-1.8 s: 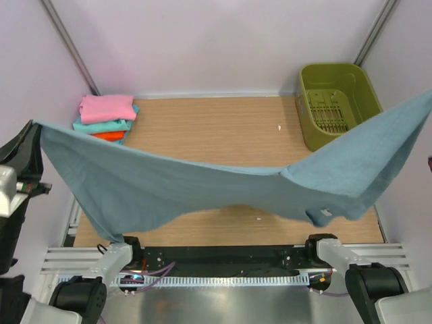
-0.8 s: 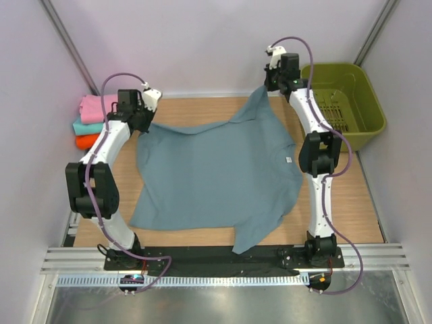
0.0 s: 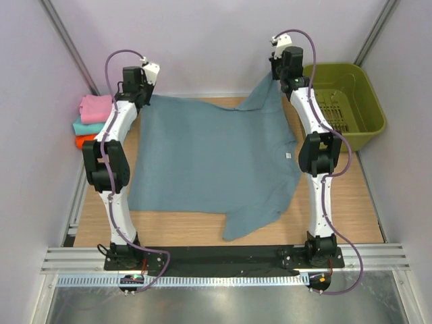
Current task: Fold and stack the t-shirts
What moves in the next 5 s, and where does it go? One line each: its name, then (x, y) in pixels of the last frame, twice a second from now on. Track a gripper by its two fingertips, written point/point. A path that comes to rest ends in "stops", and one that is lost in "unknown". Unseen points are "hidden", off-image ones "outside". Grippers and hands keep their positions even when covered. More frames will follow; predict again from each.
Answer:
blue-grey t-shirt: (216, 159) (216, 159) (216, 161) (216, 167) (216, 172) stops
robot's left gripper: (145, 95)/(145, 95) (143, 100)/(143, 100) (142, 106)/(142, 106) (138, 123)/(138, 123) (137, 134)/(137, 134) (140, 145)/(140, 145) (139, 158)/(139, 158) (134, 157)/(139, 159) (138, 147)/(150, 150) (154, 161)/(155, 161) (157, 176)/(157, 176)
robot's right gripper: (274, 67)/(274, 67) (282, 72)/(282, 72) (282, 78)/(282, 78) (287, 85)/(287, 85) (287, 119)/(287, 119) (286, 133)/(286, 133) (285, 144)/(285, 144) (286, 148)/(286, 148) (283, 135)/(292, 132) (252, 159)/(257, 154) (248, 163)/(252, 159)

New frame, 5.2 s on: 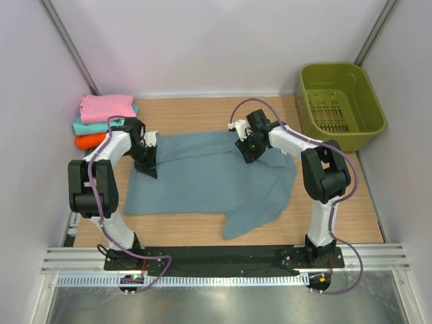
blue-grey t-shirt: (215, 175) (215, 175) (215, 175) (215, 175) (215, 175) (215, 175) (215, 175) (215, 175) (215, 175) (216, 173) (218, 164)
robot's left gripper: (157, 177)/(157, 177) (157, 182)/(157, 182) (157, 182)/(157, 182) (157, 181)/(158, 181) (157, 181)/(158, 181) (157, 181)/(158, 181) (158, 181)/(158, 181) (157, 171)/(157, 171) (151, 154)/(151, 154) (150, 146)/(150, 146) (154, 135)/(154, 135)
robot's right gripper: (246, 162)/(250, 158) (250, 140)/(254, 137) (247, 140)/(253, 136) (249, 152)/(254, 148) (250, 153)/(255, 149) (253, 149)/(253, 149) (243, 160)/(244, 159) (258, 142)/(265, 138) (263, 140)/(270, 138) (274, 136)/(282, 135) (275, 130)/(283, 128)

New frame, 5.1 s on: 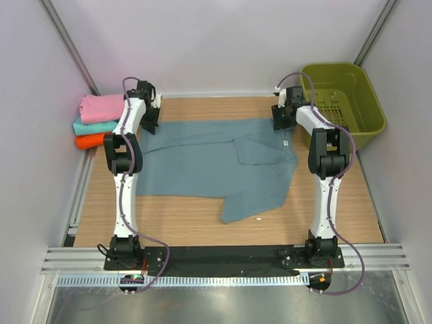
robot's left gripper: (154, 133)/(155, 133) (143, 118)/(157, 120) (147, 168)/(157, 171) (147, 178)/(156, 180) (135, 181)/(144, 184) (124, 183)/(132, 185) (129, 190)/(132, 190) (134, 192)/(134, 192) stops
robot's right gripper: (275, 129)/(283, 127) (283, 116)/(293, 114) (267, 170)/(273, 163) (260, 208)/(262, 199) (263, 214)/(264, 204) (261, 211)/(262, 202) (262, 212)/(263, 202) (262, 211)/(263, 201) (260, 212)/(261, 202) (260, 198)/(260, 198) (257, 169)/(262, 160)

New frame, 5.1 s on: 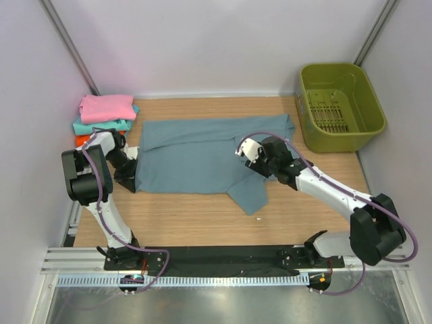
robot's right gripper: (259, 166)/(265, 156) (259, 193)/(264, 184) (259, 192)/(265, 186) (259, 192)/(259, 192) (261, 191)/(267, 187) (261, 189)/(261, 189) (245, 151)/(250, 147) (258, 165)/(263, 161) (255, 171)/(259, 169) stops

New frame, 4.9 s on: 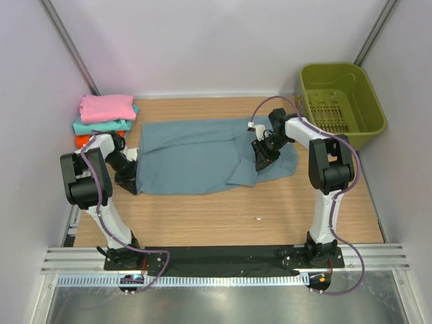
robot's right gripper: (256, 170)/(260, 169) (253, 167)/(254, 167) (232, 159)/(233, 159) (226, 158)/(229, 156) (235, 167)/(238, 163) (226, 172)/(227, 169) (225, 177)/(227, 173) (226, 173)/(227, 170) (228, 172)/(230, 168) (230, 171)/(231, 169) (233, 165)/(233, 165)

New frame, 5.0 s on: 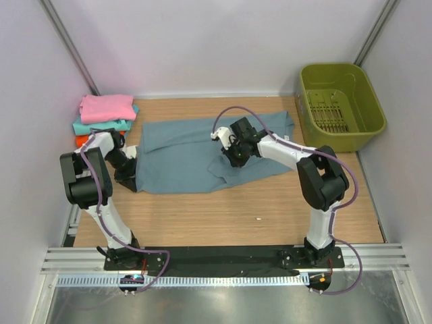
blue-grey t-shirt: (216, 152) (219, 149) (214, 148) (219, 147) (222, 151) (225, 157) (222, 154) (222, 150) stops
robot's left gripper: (136, 191)/(136, 191) (133, 170)/(133, 170) (139, 167)/(139, 167) (136, 168)/(136, 168) (129, 170)/(129, 170) (131, 175)/(131, 175) (137, 139)/(137, 139) (140, 138)/(141, 138) (130, 137)/(143, 138) (142, 175)/(153, 174) (143, 168)/(153, 167)
robot's right gripper: (233, 164)/(233, 164) (264, 133)/(264, 133) (279, 137)/(279, 137) (298, 144)/(298, 144) (305, 159)/(305, 159) (301, 163)/(301, 163) (281, 116)/(281, 116) (281, 103)/(283, 101) (286, 123)/(296, 118) (283, 155)/(291, 151) (289, 164)/(297, 160)

